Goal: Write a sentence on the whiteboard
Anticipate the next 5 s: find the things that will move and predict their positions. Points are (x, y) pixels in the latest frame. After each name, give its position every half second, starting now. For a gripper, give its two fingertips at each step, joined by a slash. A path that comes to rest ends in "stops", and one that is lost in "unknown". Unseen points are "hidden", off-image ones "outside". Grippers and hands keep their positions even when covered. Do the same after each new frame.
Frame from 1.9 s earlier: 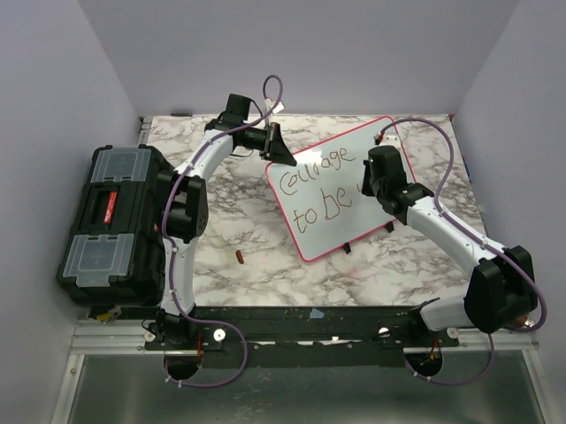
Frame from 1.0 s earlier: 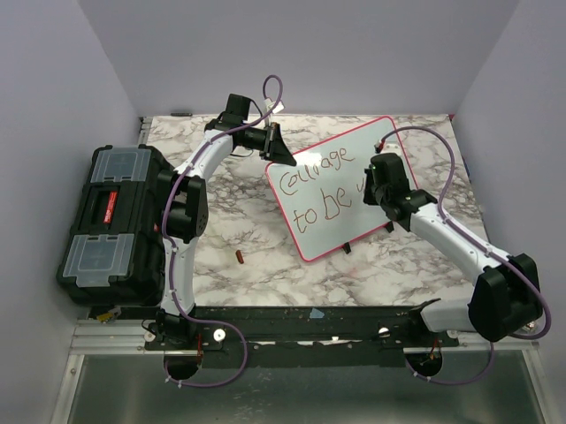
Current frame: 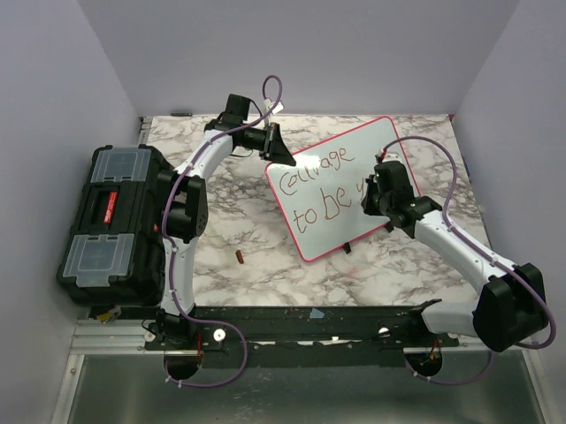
robot's right gripper: (363, 203)/(365, 203) (359, 193)/(360, 193) (366, 178)/(368, 178) (374, 177)/(376, 177) (373, 182)/(375, 182) (373, 188)/(375, 188) (376, 186)/(378, 187) (373, 182)/(375, 182) (368, 180)/(370, 180) (370, 184)/(372, 185) (375, 182)/(377, 182)

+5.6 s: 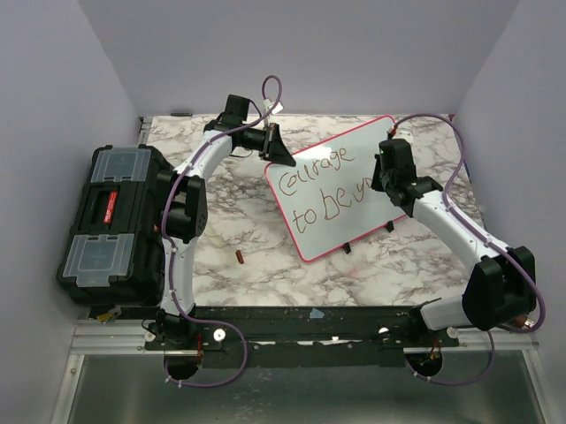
robot's right gripper: (379, 177)/(381, 177) (378, 178)/(380, 178) (380, 185)/(382, 185) (382, 184)/(384, 185) (381, 178)/(383, 179) (380, 173)/(382, 173) (381, 178)/(383, 178) (383, 182)/(385, 182) (392, 179)/(394, 180) (396, 171)/(398, 171) (394, 172)/(396, 172)

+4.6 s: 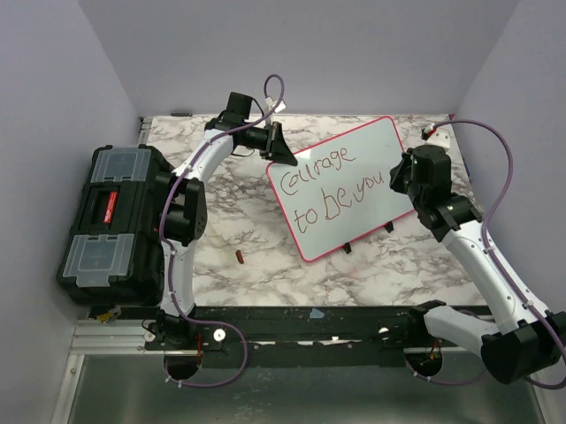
white marker: hidden (391, 178) (390, 178) (389, 178) (383, 178) (375, 176) (370, 178) stops
robot's left gripper: (295, 161)/(296, 161) (293, 163)/(294, 163) (290, 162)/(293, 163) (286, 156)/(294, 157) (271, 145)/(288, 148) (203, 160)/(235, 156) (188, 206)/(215, 192) (216, 250)/(233, 240) (226, 254)/(241, 246) (233, 258)/(241, 255) (245, 252)/(245, 251)
robot's right gripper: (395, 170)/(397, 171) (393, 173)/(395, 173) (392, 177)/(394, 178) (391, 177)/(393, 178) (389, 178)/(391, 178) (376, 174)/(378, 174) (370, 176)/(372, 176) stops

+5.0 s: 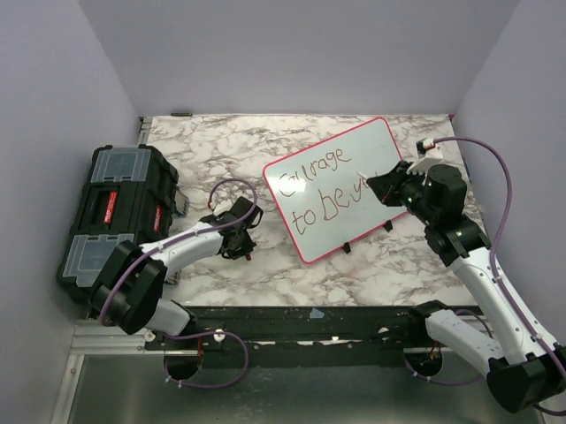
white marker: (371, 181) (355, 179) (345, 177) (333, 176) (315, 177) (303, 180) (301, 183) stops
red-brown marker cap: (247, 254) (254, 244) (262, 221) (272, 197) (281, 177) (282, 174) (280, 180) stops
robot's left gripper: (246, 252)/(247, 251) (252, 240)/(253, 240) (253, 221)/(254, 221) (269, 194)/(269, 193) (278, 173)/(278, 172) stops
robot's right gripper: (370, 179)/(371, 180) (356, 179)/(357, 178) (346, 176)/(347, 175) (336, 174)/(337, 173) (319, 172)/(320, 172) (301, 182)/(302, 181) stops

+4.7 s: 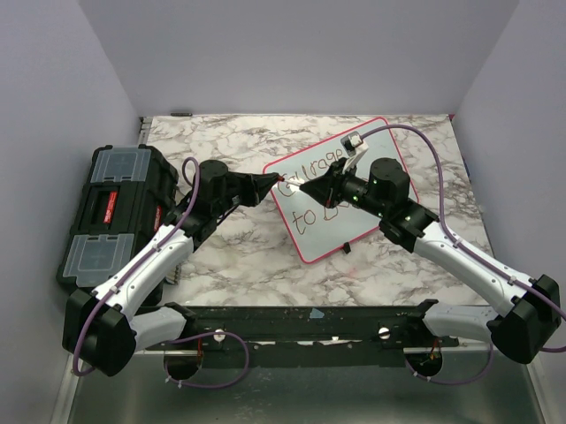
white marker: (302, 185) (300, 185) (295, 185) (294, 186) (290, 188) (282, 189) (272, 185) (264, 175) (260, 193) (258, 230) (257, 248)
red-brown marker cap: (279, 178) (278, 178) (274, 178) (276, 183) (274, 185) (267, 187) (258, 182) (247, 171) (246, 185) (253, 215) (256, 230)
robot's left gripper: (277, 177)/(277, 176) (276, 177)/(276, 176) (272, 177)/(272, 176) (276, 183)/(276, 182) (274, 187)/(274, 186) (269, 189)/(269, 188) (257, 182)/(257, 181) (245, 173)/(244, 172) (264, 177)/(264, 177) (257, 177)/(257, 177) (232, 190)/(240, 163)
robot's right gripper: (302, 185)/(303, 185) (300, 186)/(301, 185) (294, 184)/(295, 183) (290, 186)/(291, 185) (287, 189)/(288, 187) (278, 190)/(279, 188) (265, 182)/(267, 181) (255, 172)/(257, 171) (251, 172)/(268, 168) (255, 169)/(275, 162) (268, 161)/(291, 154)

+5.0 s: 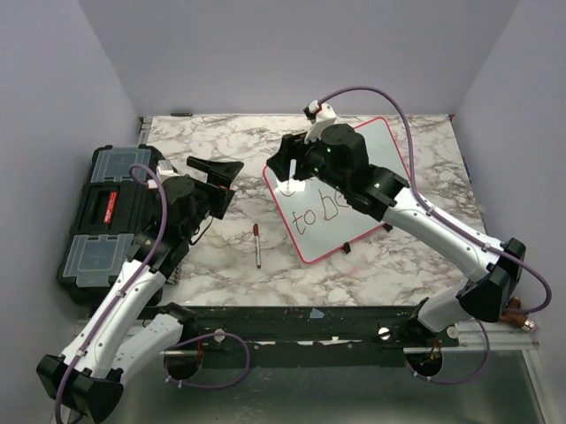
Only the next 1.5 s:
robot's left gripper: (232, 190)/(240, 163) (198, 180)/(226, 166) (181, 195)/(213, 186) (171, 209)/(206, 207)
robot's right gripper: (268, 161)/(291, 154) (297, 172)/(324, 163) (324, 194)/(351, 186) (341, 198)/(369, 192)

